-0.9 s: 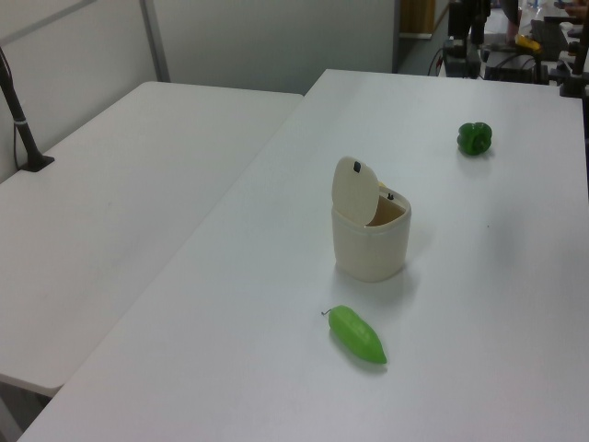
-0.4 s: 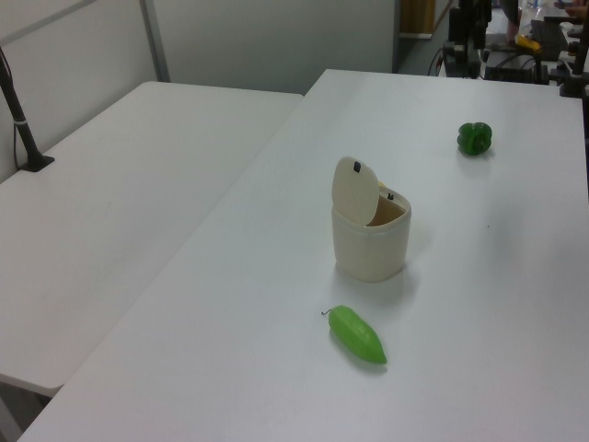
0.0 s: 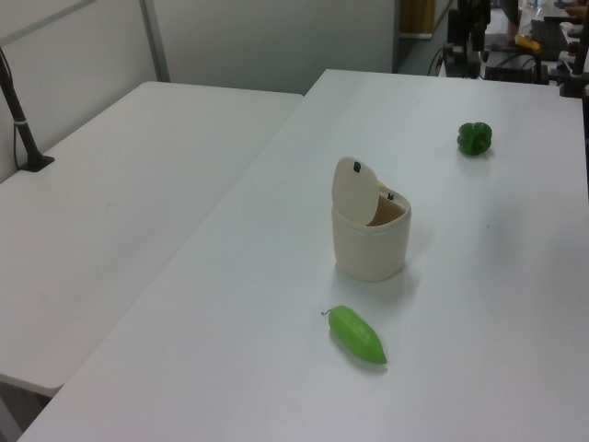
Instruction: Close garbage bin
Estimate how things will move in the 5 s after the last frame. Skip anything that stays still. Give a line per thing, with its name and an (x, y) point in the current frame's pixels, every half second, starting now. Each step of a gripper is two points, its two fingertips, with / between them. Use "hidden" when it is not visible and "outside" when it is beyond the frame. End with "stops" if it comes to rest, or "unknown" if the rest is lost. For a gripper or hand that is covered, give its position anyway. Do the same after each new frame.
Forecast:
cream garbage bin lid: (355, 191) (355, 191) (355, 191) (355, 191) (355, 191) (355, 191) (355, 191) (355, 191) (357, 191) (364, 193) (370, 200)
gripper: (477, 54)/(461, 67) (477, 55)/(460, 68) (476, 57)/(461, 69) (467, 71)/(466, 71) (446, 69)/(446, 69) (428, 71)/(428, 72) (380, 109)/(380, 109) (343, 138)/(344, 138) (342, 162)/(342, 162) (361, 164)/(361, 165) (380, 189)/(380, 189)

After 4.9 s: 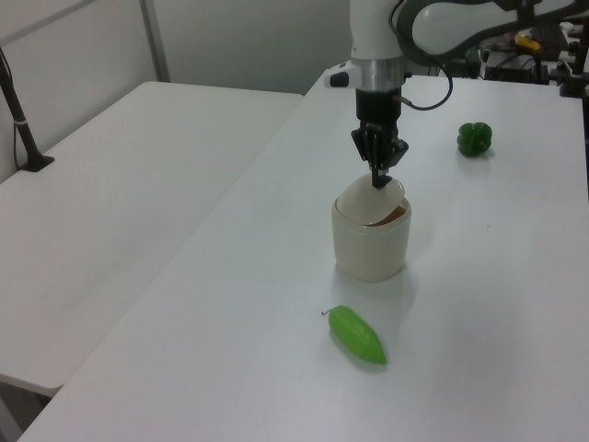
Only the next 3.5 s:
gripper: (378, 187)/(378, 187) (385, 194)/(385, 194) (386, 200)/(386, 200) (386, 201)/(386, 201) (384, 163)/(384, 163) (422, 107)/(422, 107) (449, 82)/(447, 86) (479, 40)/(464, 51)

